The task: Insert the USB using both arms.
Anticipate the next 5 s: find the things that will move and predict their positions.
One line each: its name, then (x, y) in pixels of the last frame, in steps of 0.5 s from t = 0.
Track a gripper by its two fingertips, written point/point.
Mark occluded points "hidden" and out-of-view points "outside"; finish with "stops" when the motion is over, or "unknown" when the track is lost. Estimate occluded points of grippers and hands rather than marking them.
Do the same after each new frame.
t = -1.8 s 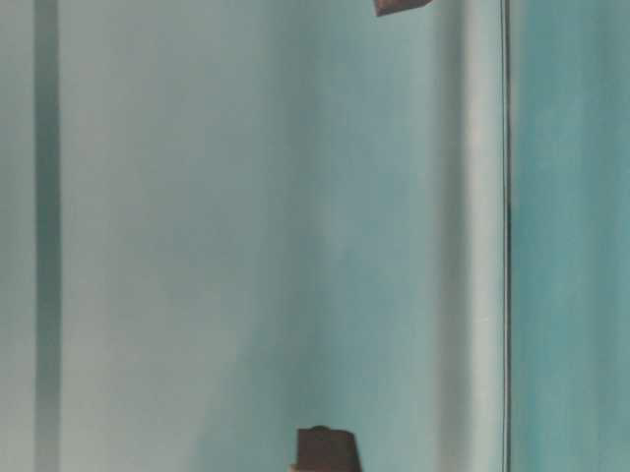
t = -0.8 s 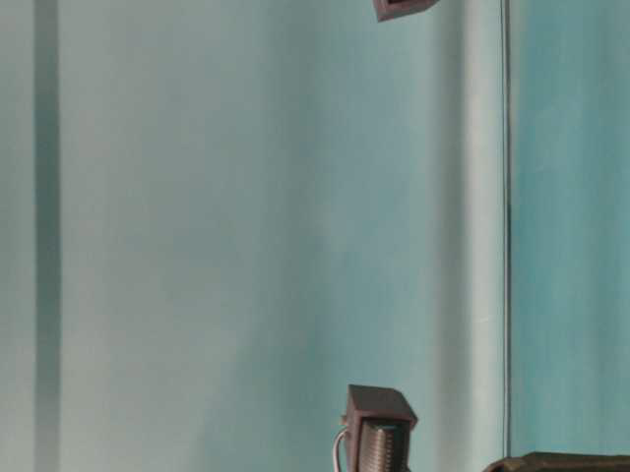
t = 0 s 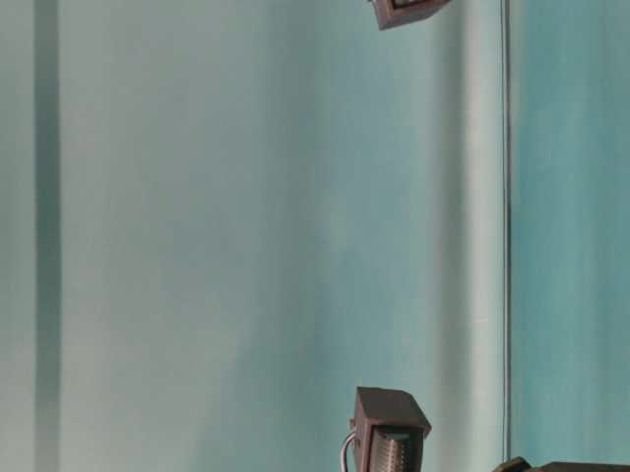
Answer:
black USB male plug: hidden hidden hidden hidden hidden hidden hidden hidden (305, 19) (322, 58) (313, 101)
black USB female socket with cable: hidden hidden hidden hidden hidden (348, 451) (357, 411) (334, 312) (306, 260) (306, 234) (322, 212)
left gripper: outside outside outside outside outside outside outside outside (294, 16)/(320, 11) (311, 60)/(338, 51) (301, 105)/(329, 95)
right gripper: outside outside outside outside outside (326, 439)/(369, 453) (336, 396)/(378, 412) (315, 305)/(355, 312) (286, 255)/(328, 256) (285, 229)/(329, 230) (301, 208)/(345, 208)

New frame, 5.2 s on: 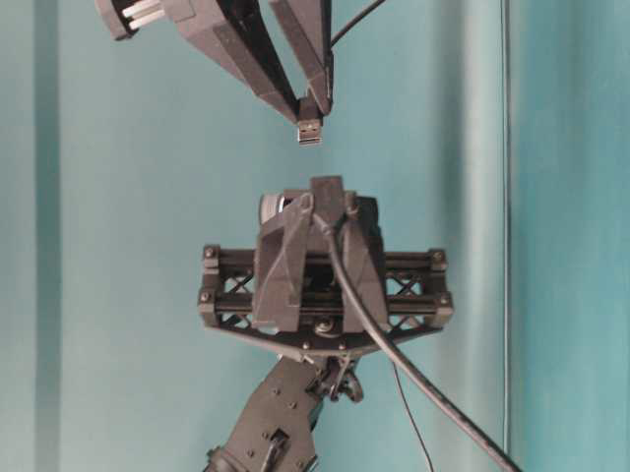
black USB male plug: (309, 119) (312, 124) (328, 138) (329, 138) (329, 139) (332, 140) (339, 142) (347, 140) (356, 137) (366, 134) (371, 129)
black USB female socket with cable: (328, 204) (328, 196) (329, 195) (333, 192) (338, 188) (340, 187) (344, 186) (354, 182) (363, 179) (370, 177) (380, 170)
left gripper: (297, 123)/(326, 113) (300, 128)/(329, 118) (316, 143)/(345, 132) (316, 143)/(346, 133) (317, 144)/(347, 134) (320, 145)/(350, 134) (328, 149)/(357, 138) (334, 147)/(364, 136) (343, 145)/(372, 134) (352, 145)/(381, 134) (359, 145)/(389, 135)
right gripper: (307, 200)/(351, 199) (306, 192)/(351, 190) (307, 191)/(352, 190) (311, 188)/(356, 188) (316, 184)/(362, 184) (319, 182)/(364, 182) (322, 181)/(368, 180) (332, 174)/(377, 175) (342, 169)/(385, 171) (350, 166)/(392, 169) (359, 156)/(400, 160)

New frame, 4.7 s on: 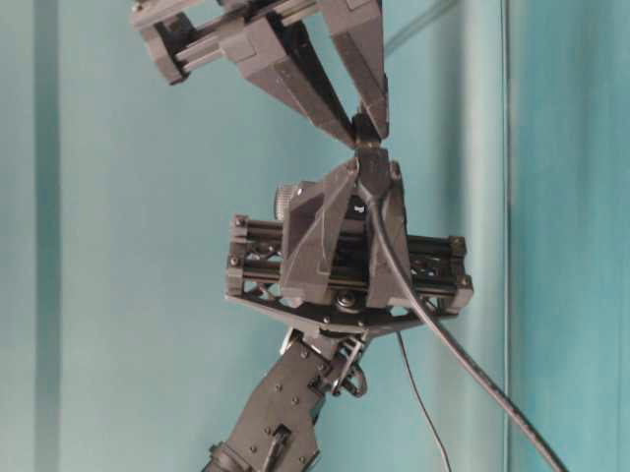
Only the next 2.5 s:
black USB male plug: (366, 134) (373, 128) (371, 129) (374, 124) (377, 120) (379, 117)
black USB female socket with cable: (373, 176) (381, 169) (379, 169) (381, 165) (383, 161) (384, 158)
left gripper: (353, 147)/(384, 138) (361, 145)/(390, 135) (355, 147)/(389, 136) (338, 144)/(392, 132) (322, 141)/(396, 129) (312, 139)/(398, 127)
right gripper: (353, 162)/(395, 166) (361, 155)/(401, 159) (358, 155)/(399, 159) (360, 150)/(401, 154) (362, 145)/(403, 149) (363, 142)/(404, 147)

